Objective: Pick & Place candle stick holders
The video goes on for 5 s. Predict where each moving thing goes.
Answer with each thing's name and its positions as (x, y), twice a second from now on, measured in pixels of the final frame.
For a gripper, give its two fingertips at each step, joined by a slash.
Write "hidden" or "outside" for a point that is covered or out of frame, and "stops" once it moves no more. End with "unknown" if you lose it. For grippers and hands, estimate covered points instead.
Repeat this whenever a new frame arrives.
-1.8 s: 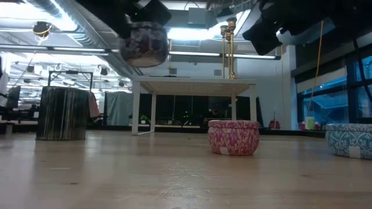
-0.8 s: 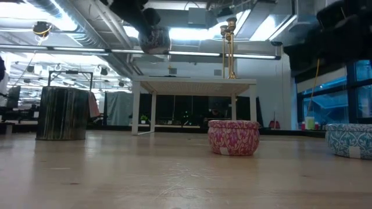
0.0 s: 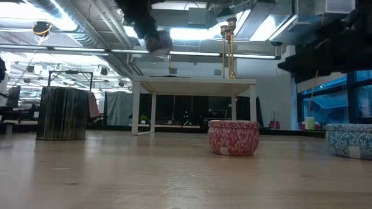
dark purple patterned candle tin: (159, 43) (165, 45) (176, 58) (189, 70) hidden hidden hidden hidden hidden hidden hidden
robot's left gripper: (162, 46)/(158, 37) (165, 40)/(166, 32) (175, 63)/(178, 58) (189, 68)/(195, 66) (191, 84)/(197, 83) (197, 82)/(203, 79) (196, 81)/(203, 77) (183, 61)/(189, 56) (169, 50)/(174, 41) (162, 53)/(161, 45) (201, 64)/(203, 50)
robot's right gripper: (286, 58)/(279, 64) (281, 78)/(280, 82) stops

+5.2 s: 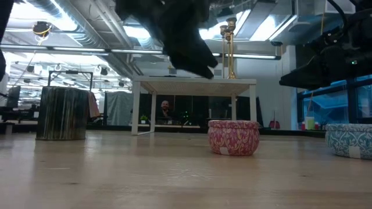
pink patterned candle tin: (234, 138) (234, 138) (234, 138) (234, 138) (234, 138) (235, 138) (238, 137) (226, 72) (217, 50) (210, 42) (202, 34)
robot's left gripper: (213, 77)/(216, 66) (231, 69)/(234, 49) (238, 57)/(229, 45) (233, 90)/(227, 83) (234, 127)/(228, 128) (237, 134)/(231, 137) (239, 143)/(238, 147) (229, 83)/(229, 75) (216, 38)/(212, 24) (209, 44)/(206, 33) (205, 45)/(205, 34)

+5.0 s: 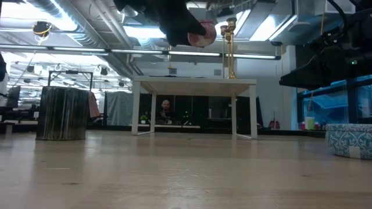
pink patterned candle tin: (202, 34) (196, 50) (193, 64) (198, 70) (201, 74) (201, 75) (201, 75) (201, 74) (200, 75) stops
robot's left gripper: (205, 45)/(205, 34) (196, 57)/(203, 52) (193, 75)/(202, 71) (199, 80)/(209, 77) (199, 80)/(208, 78) (196, 80)/(207, 78) (196, 79)/(207, 78) stops

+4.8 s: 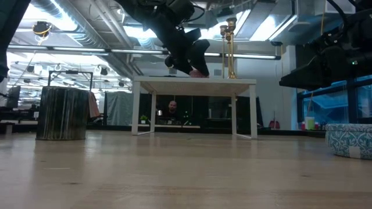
robot's left gripper: (196, 76)/(208, 75) (195, 67)/(206, 66) (211, 51)/(218, 41) (215, 37)/(216, 25) (182, 28)/(175, 14) (165, 54)/(158, 46) (165, 61)/(162, 54) stops
robot's right gripper: (283, 79)/(280, 83) (283, 79)/(280, 83) (283, 79)/(280, 83) (283, 79)/(280, 83) (283, 79)/(280, 83) (281, 68)/(278, 73) (288, 60)/(282, 66) (287, 83)/(284, 89) (345, 72)/(347, 85) outside outside/(364, 127)

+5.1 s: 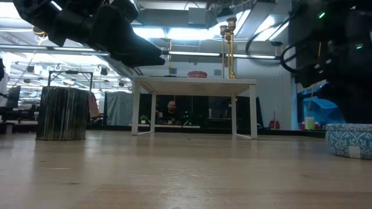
blue patterned candle tin: (356, 141) (343, 141) (281, 139) (240, 138) (240, 138) (240, 138) (233, 137) (198, 135) (175, 133) (166, 132) (166, 132)
robot's left gripper: (165, 63)/(161, 54) (164, 63)/(159, 53) (164, 63)/(159, 53) (164, 63)/(159, 52) (165, 62)/(159, 52) (164, 63)/(159, 52) (164, 62)/(159, 52) (164, 63)/(159, 52) (164, 64)/(159, 52) (167, 63)/(162, 49) (173, 48)/(175, 33)
robot's right gripper: outside/(362, 129) outside/(363, 151) (318, 129)/(294, 129) (215, 121)/(209, 119) (241, 105)/(229, 107) (301, 100)/(281, 105) (270, 117)/(262, 128) (213, 132)/(214, 139) (192, 104)/(191, 113) (257, 57)/(245, 71) (303, 63)/(281, 74)

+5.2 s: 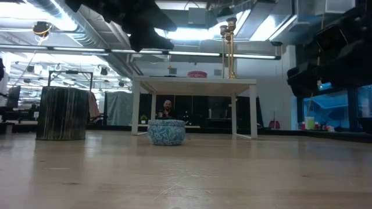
blue patterned candle tin: (166, 132) (166, 132) (166, 132) (166, 132) (166, 132) (166, 132) (167, 132) (166, 132) (165, 132) (170, 106) (174, 80)
robot's left gripper: (174, 48)/(176, 31) (170, 56)/(173, 40) (165, 65)/(165, 54) (179, 84)/(173, 73) (172, 104)/(163, 101) (172, 104)/(165, 102) (174, 123)/(166, 121) (170, 139)/(160, 140) (169, 138)/(160, 140) (169, 112)/(160, 109) (179, 83)/(177, 80)
robot's right gripper: (312, 71)/(288, 80) (305, 93)/(287, 97) (293, 89)/(283, 90) stops

